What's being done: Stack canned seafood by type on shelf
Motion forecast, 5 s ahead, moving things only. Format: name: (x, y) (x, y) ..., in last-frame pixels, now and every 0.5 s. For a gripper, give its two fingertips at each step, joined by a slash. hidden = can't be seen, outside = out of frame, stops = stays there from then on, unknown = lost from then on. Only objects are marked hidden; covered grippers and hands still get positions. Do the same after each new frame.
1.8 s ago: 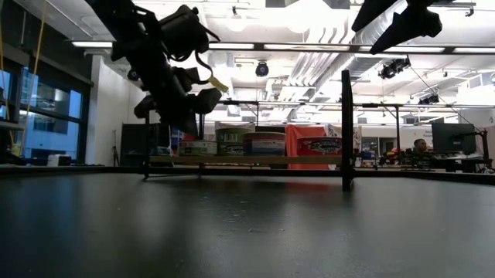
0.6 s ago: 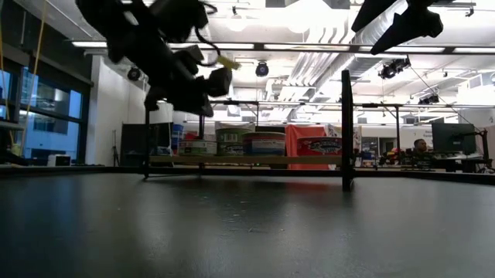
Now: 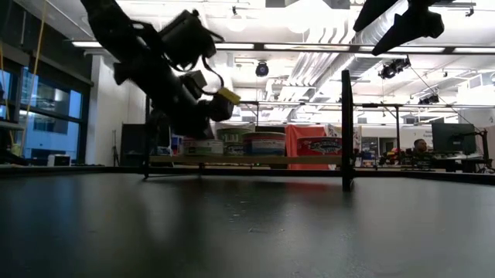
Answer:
white and green seafood can: (203, 148) (202, 156) (221, 156) (222, 156) (208, 156) (204, 142) (204, 83) (208, 80) (203, 112) (200, 124) (199, 131)
left gripper: (196, 140)/(213, 140) (188, 154)/(203, 153) (193, 94)/(203, 90) outside outside outside outside (174, 20)/(181, 11) (172, 18)/(179, 9) stops
right gripper: (355, 31)/(374, 55) (356, 32)/(374, 56) (310, 19)/(325, 16) (242, 62)/(254, 75) (214, 120)/(215, 128) (207, 132)/(202, 138) (211, 73)/(209, 78) (210, 72)/(222, 78) (204, 104)/(217, 112) (201, 114)/(215, 124) (200, 118)/(214, 131)

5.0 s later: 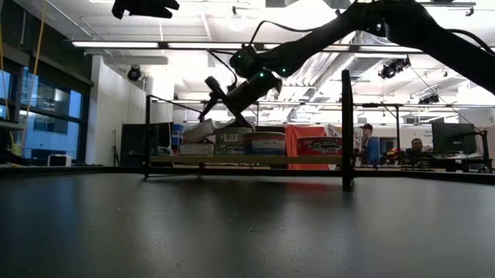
blue-labelled can with gold ends: hidden hidden hidden hidden hidden hidden hidden hidden (411, 178) (184, 172) (159, 169)
left gripper: (172, 17)/(179, 7) (172, 17)/(179, 7) (172, 20)/(179, 10) (174, 22)/(180, 12) (187, 18)/(192, 10) (205, 9)/(211, 5) (196, 11)/(202, 7) (145, 25)/(150, 21) (109, 48)/(115, 42) (133, 96)/(140, 91) (140, 124)/(146, 118)
right gripper: (200, 118)/(214, 131) (203, 115)/(216, 130) (213, 107)/(227, 118) (233, 55)/(241, 34) outside outside outside outside (403, 141)/(415, 146) (216, 107)/(222, 112) (243, 154)/(248, 161)

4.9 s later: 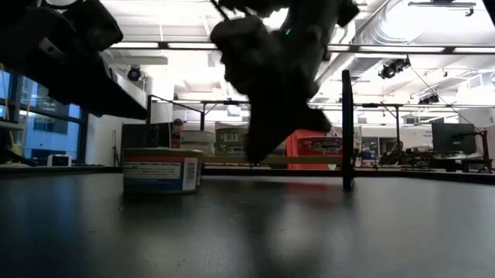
blue-labelled can with gold ends: (162, 171) (150, 164) (138, 157) (137, 153) (148, 154) (156, 146) (179, 105) (201, 65) (222, 72) (243, 80) (256, 90)
left gripper: (143, 120)/(148, 114) (128, 142)/(136, 131) (113, 164)/(124, 148) (98, 175)/(109, 159) (61, 150)/(69, 145) (35, 111)/(46, 107) outside outside outside outside (123, 4)/(132, 0)
right gripper: (249, 158)/(254, 164) (219, 138)/(224, 145) (188, 118)/(194, 125) (164, 88)/(170, 94) (159, 61)/(166, 74) (163, 114)/(171, 119) (188, 79)/(189, 85) (212, 45)/(207, 52) (231, 55)/(226, 63) (249, 64)/(245, 74) (261, 76)/(258, 87)

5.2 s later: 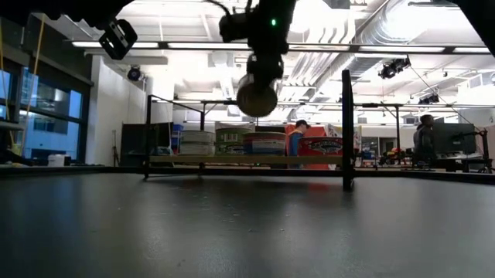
blue-labelled can with gold ends: (257, 96) (267, 114) (262, 119) stops
left gripper: (126, 4)/(135, 0) (145, 9)/(151, 3) (147, 11)/(153, 6) (137, 2)/(145, 1) outside outside (130, 21)/(136, 16) (120, 52)/(125, 47) (121, 54)/(125, 49) (121, 55)/(125, 51) (120, 58)/(124, 53)
right gripper: (261, 82)/(258, 93) (268, 102)/(268, 118) (265, 107)/(264, 129) (263, 98)/(262, 108) (311, 68)/(308, 74) (374, 35)/(373, 42) (359, 13)/(361, 20) (353, 2)/(356, 9) (370, 42)/(364, 72) (386, 113)/(380, 123) (390, 100)/(386, 105)

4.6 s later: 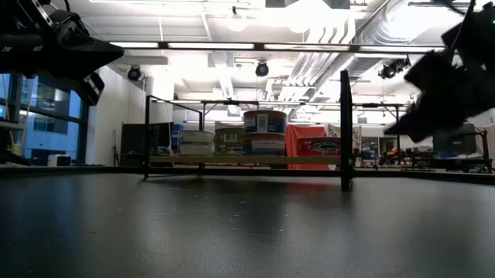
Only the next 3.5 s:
right gripper: (389, 128)/(384, 133) (390, 93)/(387, 98) (391, 58)/(390, 63) (391, 57)/(391, 63) (391, 62)/(391, 67) stops

